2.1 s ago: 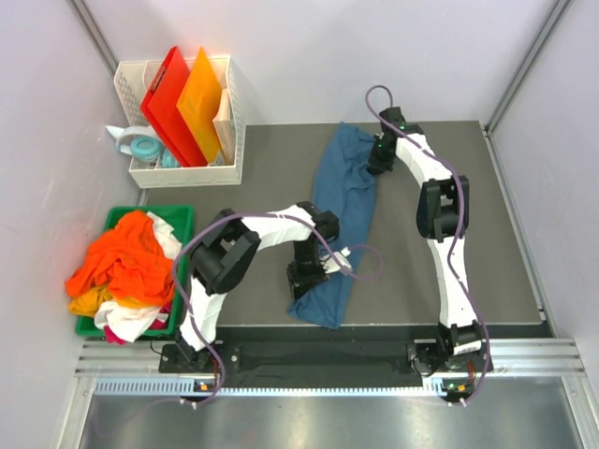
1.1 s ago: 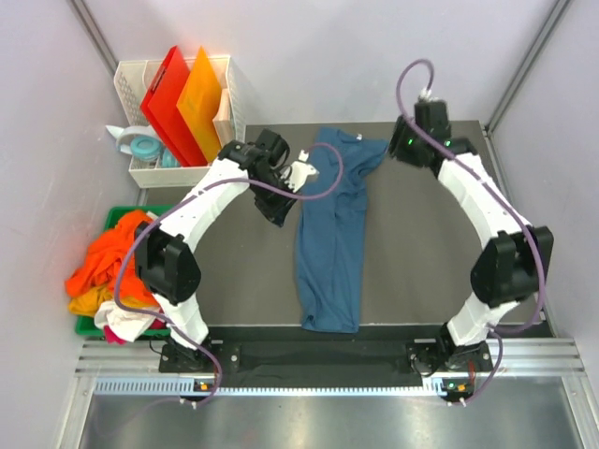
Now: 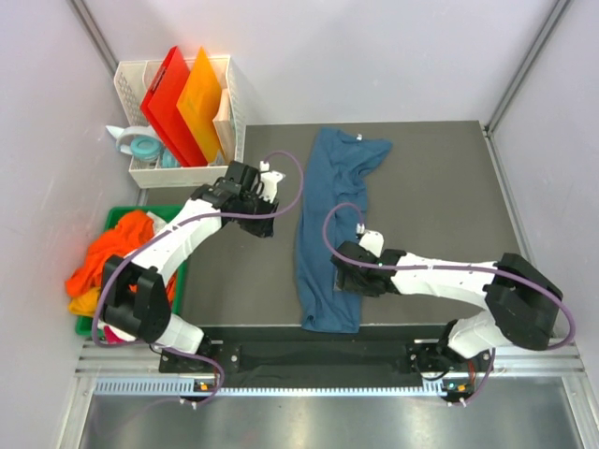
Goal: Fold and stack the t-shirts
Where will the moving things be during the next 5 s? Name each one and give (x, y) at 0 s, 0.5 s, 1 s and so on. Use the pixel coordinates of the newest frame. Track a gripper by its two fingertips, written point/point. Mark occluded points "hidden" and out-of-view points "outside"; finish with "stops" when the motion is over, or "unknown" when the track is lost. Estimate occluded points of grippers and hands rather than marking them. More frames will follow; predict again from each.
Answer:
blue t-shirt: (334, 226) (334, 227) (350, 237) (354, 240) (354, 240) (353, 239) (346, 225) (335, 212) stops
robot's left gripper: (267, 232)/(273, 234) (267, 233)/(272, 236) (267, 233)/(272, 236) (274, 216)/(279, 219) (321, 187)/(325, 190) (329, 198)/(333, 201) (319, 181)/(325, 184) (296, 172)/(307, 177) (269, 208)/(278, 212) (226, 216)/(239, 219) (214, 239)/(228, 242)
robot's right gripper: (340, 285)/(361, 289) (355, 293)/(356, 293) (387, 307)/(389, 308) (351, 251)/(377, 259) (390, 216)/(391, 216) (371, 220)/(371, 220) (367, 217)/(367, 217) (366, 209)/(367, 209) (372, 234)/(373, 234) (367, 249)/(370, 249) (400, 239)/(405, 240)

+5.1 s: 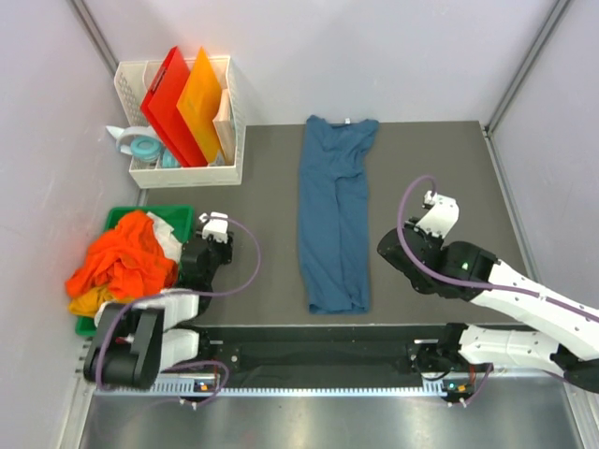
robot's left gripper: (215, 235)/(230, 238) (210, 223)/(239, 227) (200, 216)/(229, 214) (200, 215)/(229, 213) (206, 205)/(237, 204) (263, 245)/(295, 236) (277, 281)/(309, 281) (289, 290)/(313, 292) (299, 287)/(321, 289) (301, 288)/(322, 289) (299, 296)/(311, 296)
robot's right gripper: (403, 240)/(408, 242) (416, 241)/(422, 243) (406, 224)/(415, 226) (391, 226)/(401, 226) (402, 230)/(414, 230) (399, 233)/(411, 233) (399, 240)/(410, 240) (397, 246)/(408, 246) stops

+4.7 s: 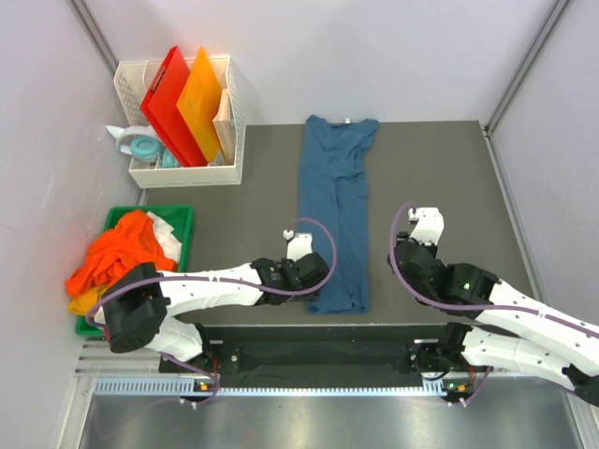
robot's left gripper: (302, 290)/(317, 291) (301, 298)/(305, 299) (294, 302)/(298, 302) (283, 300)/(313, 300) (288, 305)/(307, 305) (296, 305)/(306, 305) (302, 306)/(302, 306) (300, 307)/(300, 307) (298, 309)/(298, 309) (291, 311)/(291, 311) (301, 285)/(301, 285)
robot's right gripper: (399, 249)/(410, 249) (398, 251)/(410, 250) (396, 255)/(407, 255) (393, 258)/(404, 257) (390, 261)/(401, 261) (389, 267)/(400, 266) (370, 287)/(386, 286) (355, 306)/(369, 305) (363, 310)/(365, 310) (371, 310)/(371, 310) (364, 285)/(365, 285)

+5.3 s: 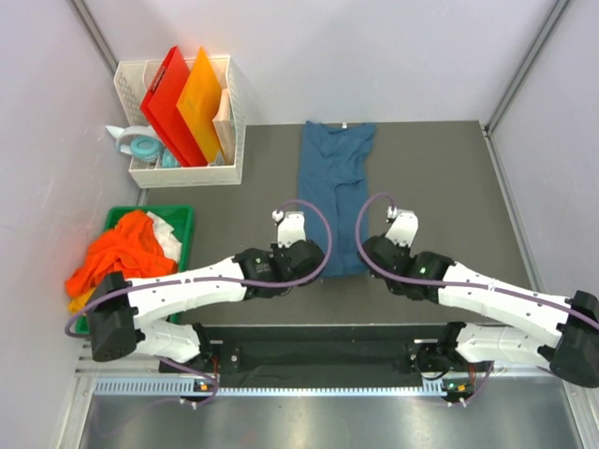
blue t-shirt: (334, 198) (334, 189) (335, 185) (335, 184) (335, 184) (335, 185) (337, 194) (339, 211) (340, 217) stops
robot's left gripper: (300, 265)/(300, 265) (295, 213)/(295, 213) (305, 189)/(305, 189) (293, 186)/(313, 184) (313, 203)/(313, 203) (311, 232)/(311, 232) (312, 250)/(312, 250) (309, 286)/(309, 286) (320, 258)/(320, 258) (325, 268)/(325, 268) (325, 273)/(325, 273)
robot's right gripper: (380, 258)/(380, 258) (376, 213)/(376, 213) (367, 191)/(367, 191) (361, 192)/(374, 193) (353, 206)/(353, 206) (352, 235)/(352, 235) (352, 250)/(352, 250) (363, 278)/(364, 278) (345, 242)/(345, 242) (348, 246)/(348, 246) (344, 215)/(344, 215)

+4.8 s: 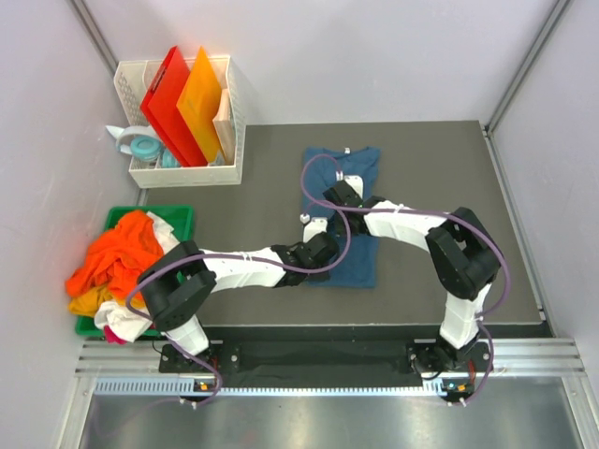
robot's left gripper: (324, 272)/(324, 272) (325, 273)/(325, 273) (311, 242)/(335, 244) (326, 225)/(326, 225) (319, 213)/(319, 213) (309, 215)/(319, 215) (298, 249)/(329, 250) (290, 258)/(321, 258) (289, 263)/(319, 264) (292, 268)/(321, 268) (296, 273)/(316, 272)
robot's right gripper: (345, 230)/(345, 230) (347, 196)/(347, 196) (356, 166)/(372, 167) (386, 220)/(391, 220) (389, 220)/(395, 220) (387, 223)/(400, 223) (373, 260)/(386, 261) (358, 274)/(371, 274) (364, 279)/(377, 281) (365, 280)/(368, 281) (366, 280)/(367, 280)

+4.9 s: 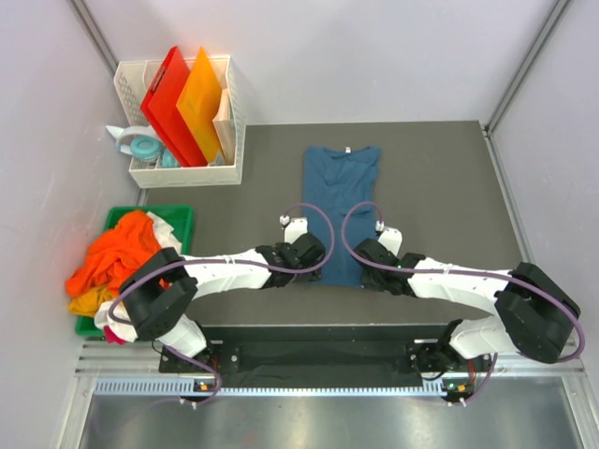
blue t-shirt: (340, 217) (340, 218) (338, 229) (333, 228) (333, 211) (333, 207) stops
robot's left gripper: (296, 272)/(317, 272) (305, 275)/(305, 275) (309, 293)/(309, 293) (307, 284)/(307, 284) (304, 224)/(304, 224) (299, 189)/(299, 189) (302, 183)/(302, 183) (291, 177)/(297, 176) (314, 211)/(314, 211) (311, 221)/(311, 221) (311, 221)/(311, 221)
robot's right gripper: (366, 280)/(367, 280) (366, 280)/(367, 280) (371, 297)/(372, 297) (369, 267)/(370, 267) (373, 212)/(374, 213) (363, 178)/(364, 178) (362, 182)/(362, 183) (362, 163)/(369, 164) (347, 194)/(347, 194) (341, 172)/(341, 172) (341, 176)/(343, 177)

